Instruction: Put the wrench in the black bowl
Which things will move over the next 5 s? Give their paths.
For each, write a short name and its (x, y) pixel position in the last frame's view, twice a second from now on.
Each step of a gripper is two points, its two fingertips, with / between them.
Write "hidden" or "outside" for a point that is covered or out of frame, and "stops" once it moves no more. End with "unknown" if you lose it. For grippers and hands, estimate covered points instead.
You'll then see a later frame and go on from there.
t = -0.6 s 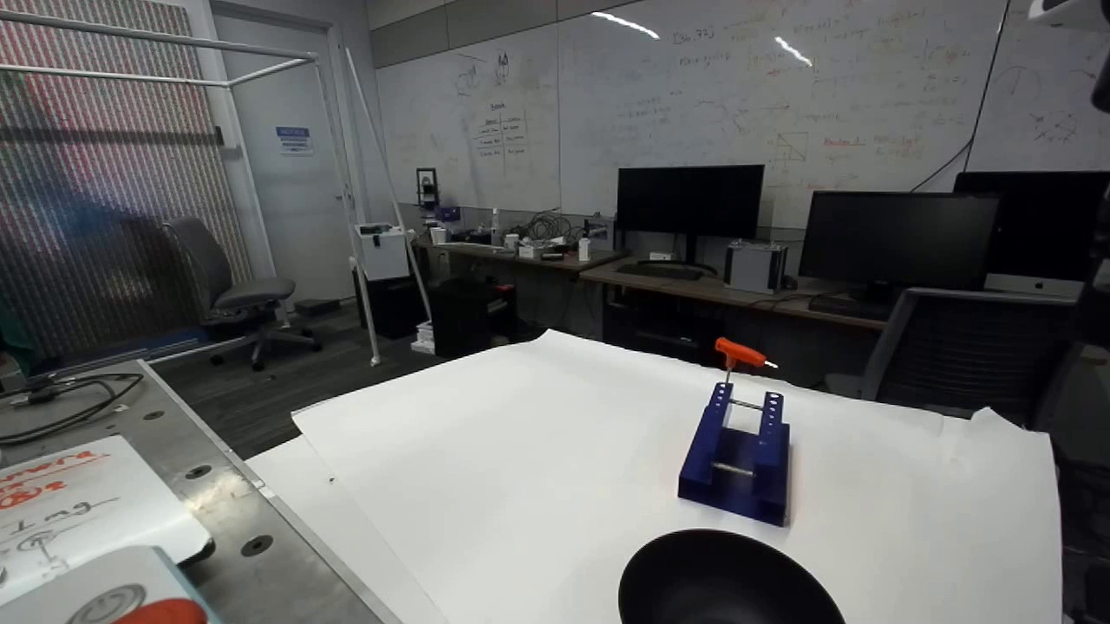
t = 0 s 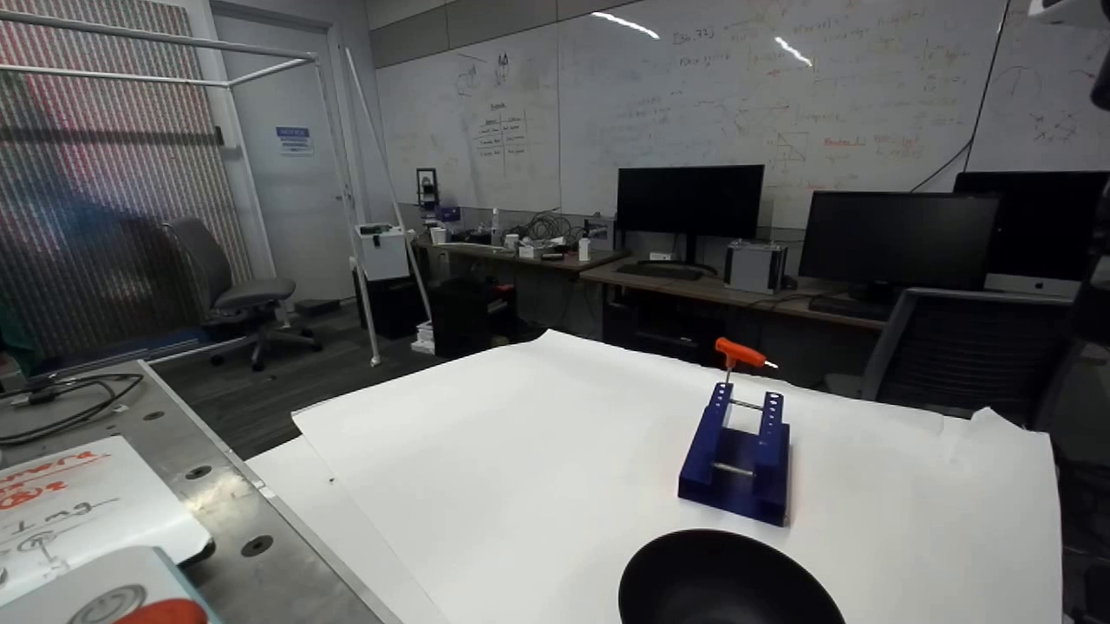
gripper: (1093, 329)/(1088, 341) (1093, 329)/(1088, 341) (980, 302)/(930, 300) (969, 301)/(917, 300) (968, 304)/(916, 303) (888, 266)/(827, 270) (824, 287)/(764, 288) (788, 325)/(732, 328) (764, 350)/(711, 354) (756, 361)/(720, 363) (743, 364)/(731, 365)

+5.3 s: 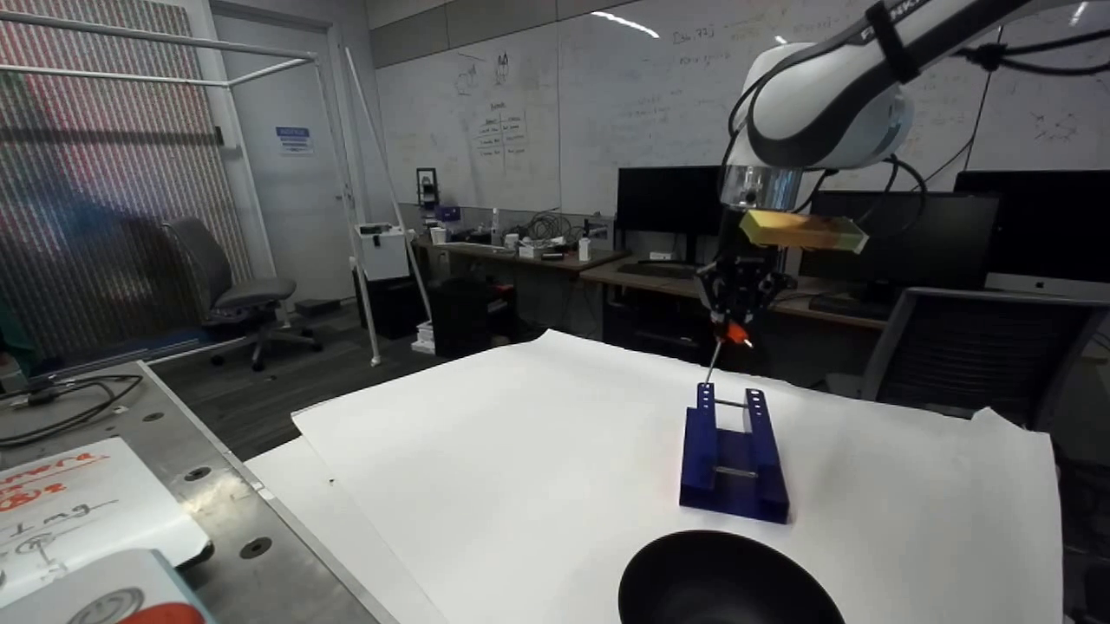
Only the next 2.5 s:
orange T-handle hex wrench: (728, 345) (751, 311) (787, 368) (812, 522) (769, 563) (732, 553)
gripper: (734, 342)/(722, 342) (735, 248)/(720, 243) (808, 358)/(788, 351) (842, 534)/(818, 525) (783, 588)/(762, 580) (773, 557)/(711, 533)

